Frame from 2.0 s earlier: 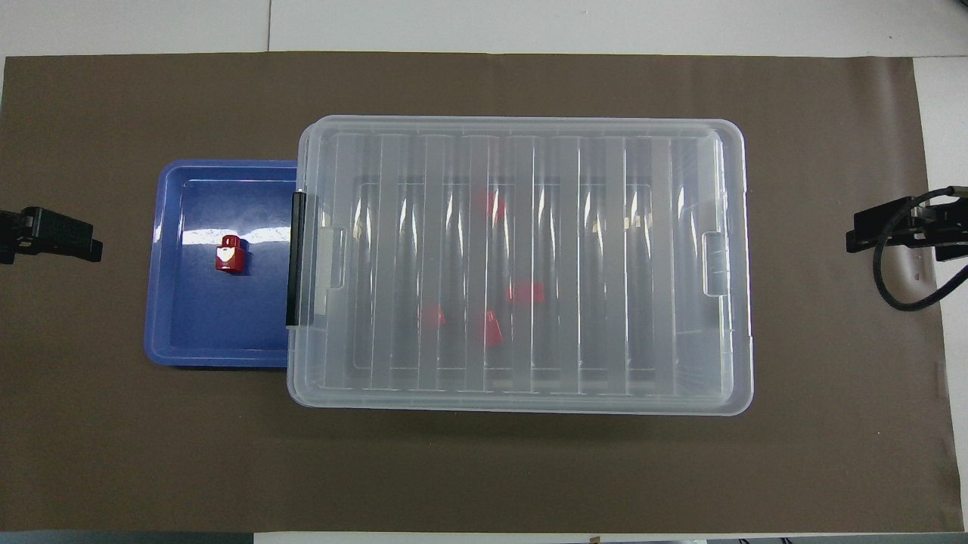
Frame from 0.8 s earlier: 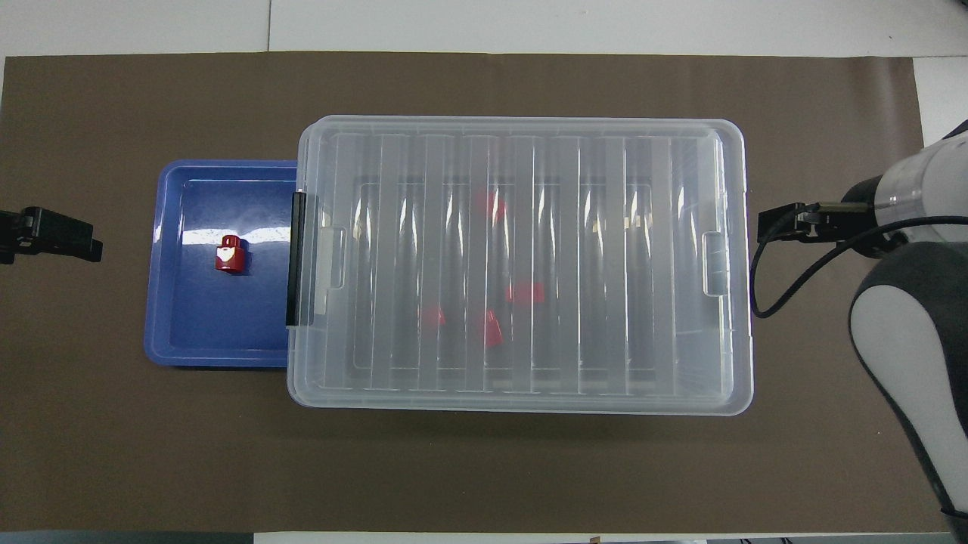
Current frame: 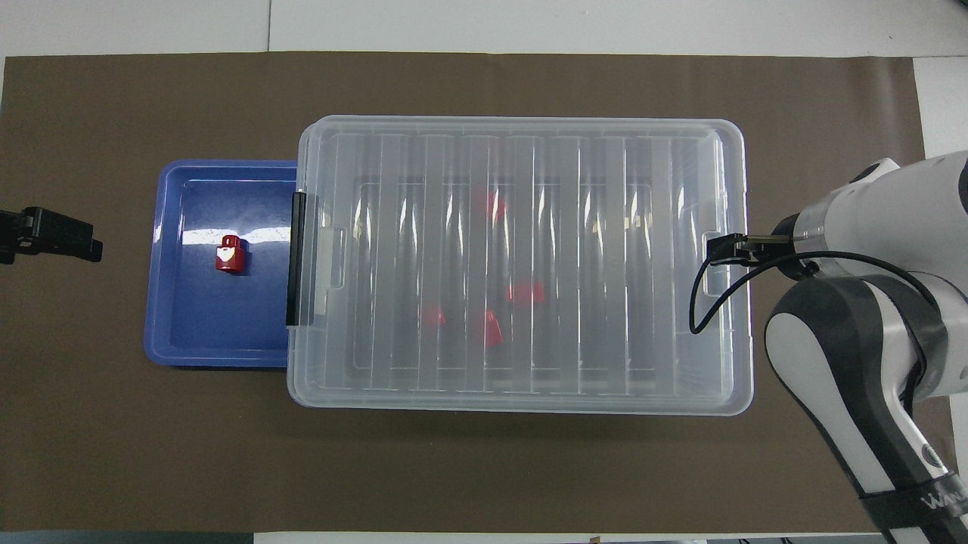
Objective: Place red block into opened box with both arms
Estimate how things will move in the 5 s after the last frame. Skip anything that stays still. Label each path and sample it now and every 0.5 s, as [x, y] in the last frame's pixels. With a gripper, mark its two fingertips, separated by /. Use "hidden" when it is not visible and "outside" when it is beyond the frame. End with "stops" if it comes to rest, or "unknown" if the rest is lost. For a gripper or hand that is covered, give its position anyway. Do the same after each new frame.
clear plastic box lid: [522, 264] [523, 264] [569, 265] [608, 266] [629, 266] [662, 266] [674, 266] stops
red block: [230, 254] [230, 254] [230, 254] [230, 254] [230, 254] [230, 254] [230, 254] [229, 253] [216, 240] [180, 215] [298, 226]
robot's left gripper: [87, 249]/[3, 253] [87, 250]/[3, 253] [90, 250]/[7, 253] [129, 243]/[52, 245] [193, 252]/[128, 252] [242, 260]/[186, 258] [252, 258]/[199, 258] [237, 258]/[213, 258] [218, 245]/[198, 244] [174, 230]/[149, 229] [298, 236]/[273, 232]
robot's right gripper: [780, 261]/[716, 256] [804, 265]/[741, 262] [838, 262]/[775, 263] [874, 262]/[812, 267] [904, 263]/[841, 269] [929, 263]/[866, 271] [940, 265]/[877, 274] [948, 256]/[883, 266] [964, 233]/[887, 241] [961, 252]/[880, 256] [960, 253]/[879, 256]

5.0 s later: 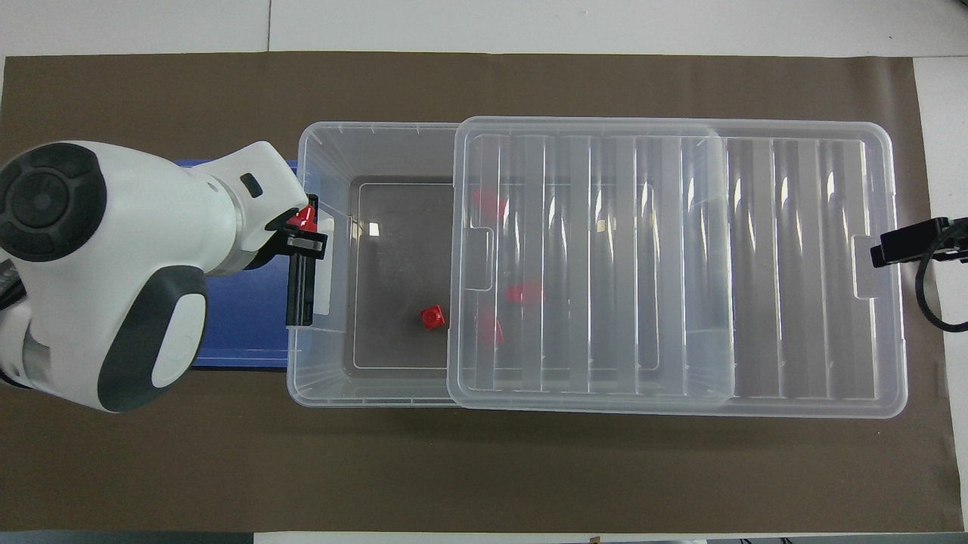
clear plastic box lid: [676, 266] [676, 266] [676, 266] [676, 266] [676, 266] [676, 266] [676, 266] [676, 266] [675, 266] [664, 265] [630, 264]
red block: [304, 227] hidden hidden hidden [405, 248] stops
robot's left gripper: [306, 237]/[282, 233] [390, 241]/[368, 239] [413, 252]/[394, 250] [413, 249]/[387, 246] [417, 248]/[361, 242] [395, 261]/[331, 255] [289, 234]/[220, 241] [193, 215]/[119, 222] [108, 217]/[24, 220] [97, 234]/[12, 236] [96, 237]/[12, 239]
robot's right gripper: [960, 253]/[879, 256] [961, 253]/[880, 256] [947, 250]/[866, 257] [938, 248]/[859, 255] [944, 245]/[863, 252] [959, 245]/[876, 251] outside/[950, 251] [942, 254]/[941, 254] [908, 253]/[908, 253] [879, 246]/[878, 246] [818, 239]/[818, 239]

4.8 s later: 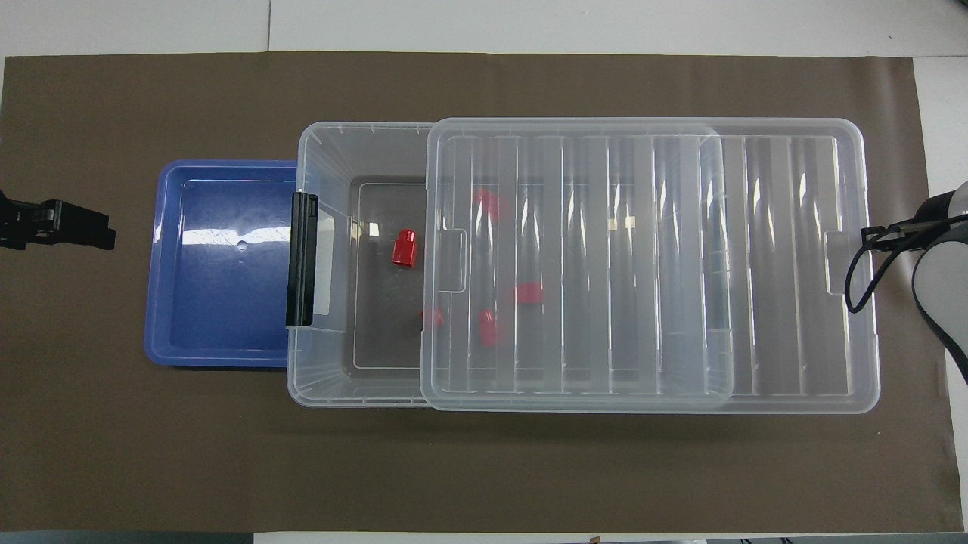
clear plastic box lid: [649, 264] [598, 263] [563, 263] [547, 263] [534, 263] [526, 263] stops
robot's right gripper: [840, 241]/[840, 241] [805, 240]/[805, 240] [778, 241]/[777, 241] [769, 241]/[768, 241] [752, 243]/[752, 243] [751, 243]/[750, 243] [782, 246]/[750, 243] [870, 244]/[795, 237] [950, 244]/[865, 235] outside/[885, 236] [955, 248]/[871, 238]

